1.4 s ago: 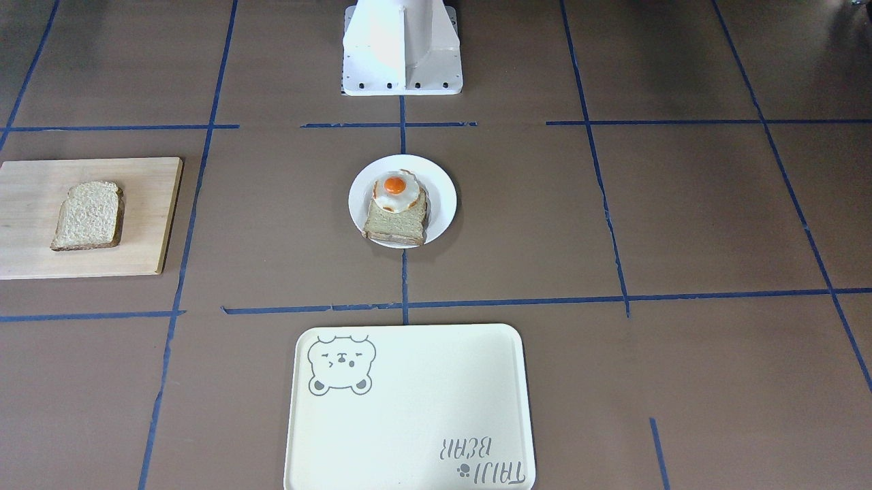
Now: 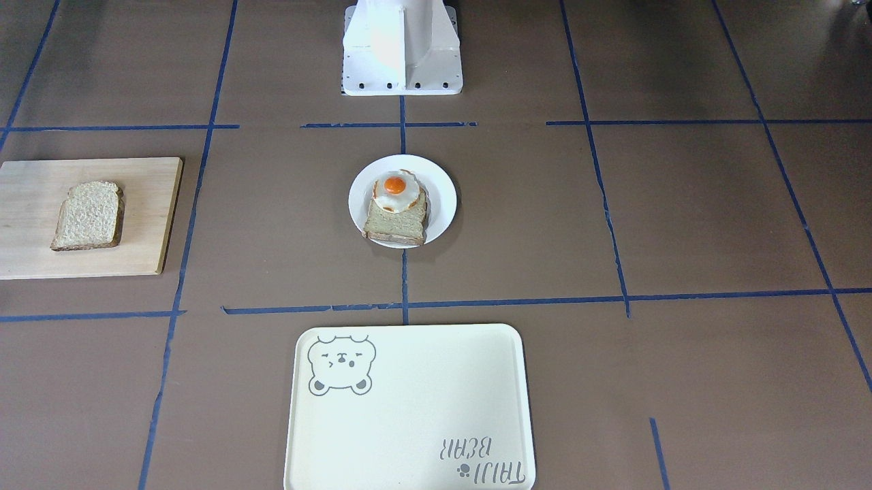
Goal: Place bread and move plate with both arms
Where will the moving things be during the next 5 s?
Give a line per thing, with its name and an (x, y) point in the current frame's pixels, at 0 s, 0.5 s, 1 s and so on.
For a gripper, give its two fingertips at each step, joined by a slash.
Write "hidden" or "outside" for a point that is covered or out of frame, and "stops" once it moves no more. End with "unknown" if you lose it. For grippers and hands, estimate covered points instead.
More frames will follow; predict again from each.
bread slice: (89, 215) (89, 215) (89, 215) (89, 215) (89, 215) (89, 215) (99, 211) (110, 206) (150, 216) (232, 214) (329, 207)
robot's right gripper: outside (26, 216)/outside (82, 214)/(47, 225) (89, 210)/(58, 219) (90, 209)/(63, 217) (92, 209)/(69, 216) (83, 212)/(82, 213) (87, 200)/(85, 201) (143, 207)/(142, 208) (307, 206)/(306, 207) (394, 190)/(393, 191)

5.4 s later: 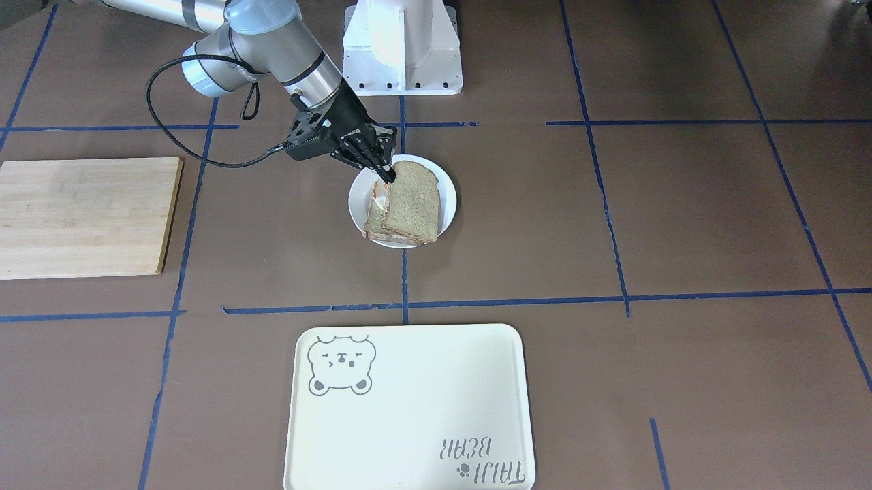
robot's left gripper: outside outside outside outside outside outside/(837, 175) (750, 199)/(707, 187) (590, 190)/(556, 179) (480, 178)/(448, 163) (456, 182)/(434, 172) (448, 188)/(435, 182)
robot's right gripper: (397, 183)/(396, 184) (384, 186)/(383, 186) (391, 180)/(380, 182) (364, 192)/(322, 193) (235, 229)/(180, 233) (24, 228)/outside outside outside stops

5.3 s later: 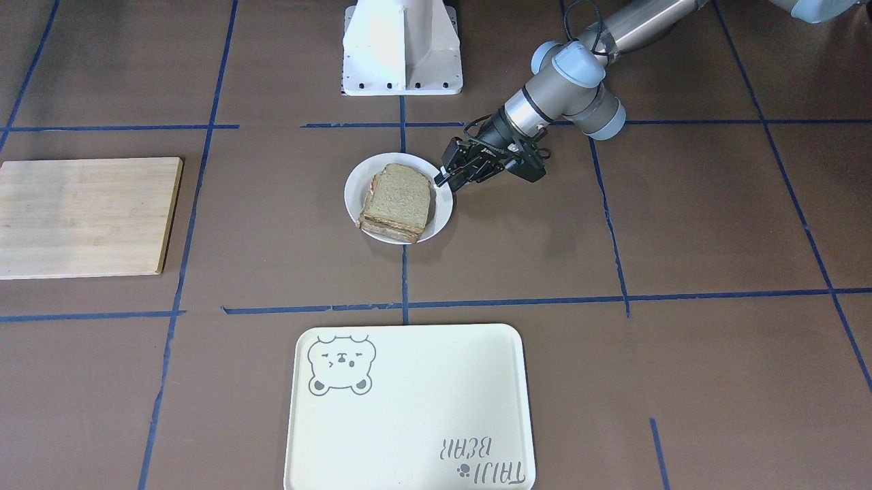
bread slice: (398, 199) (396, 199) (395, 200) (392, 201) (394, 236) (398, 277) (402, 317) (409, 367) (417, 416) stops
white round plate: (398, 197) (397, 198) (396, 199) (393, 200) (394, 233) (395, 271) (396, 309) (405, 357) (413, 406) stops
bread slice: (392, 211) (391, 212) (390, 212) (386, 214) (390, 248) (394, 288) (399, 328) (406, 378) (413, 427) stops
fried egg: hidden hidden hidden (388, 189) (388, 224) (388, 264) (388, 305) (394, 354) (401, 403) stops
robot's left gripper: (450, 189)/(436, 185) (451, 192)/(438, 188) (443, 196)/(432, 193) (438, 197)/(431, 195) (432, 195)/(431, 195) (442, 219)/(441, 218) (438, 307)/(437, 308) (443, 368)/(441, 369) (468, 364)/(453, 376) (534, 327)/(510, 339) (657, 317)/(623, 315)

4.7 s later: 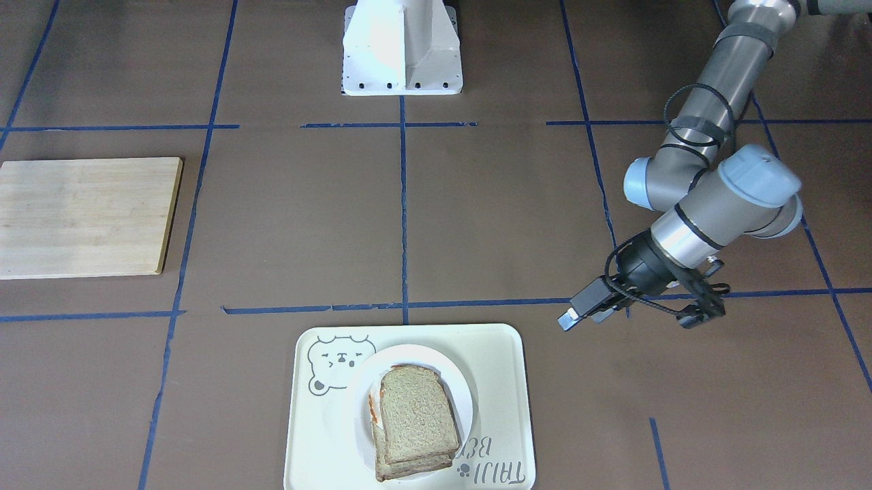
robot's left gripper: (586, 320)/(557, 328) (714, 320)/(675, 312) (854, 322)/(800, 305) outside outside outside stops

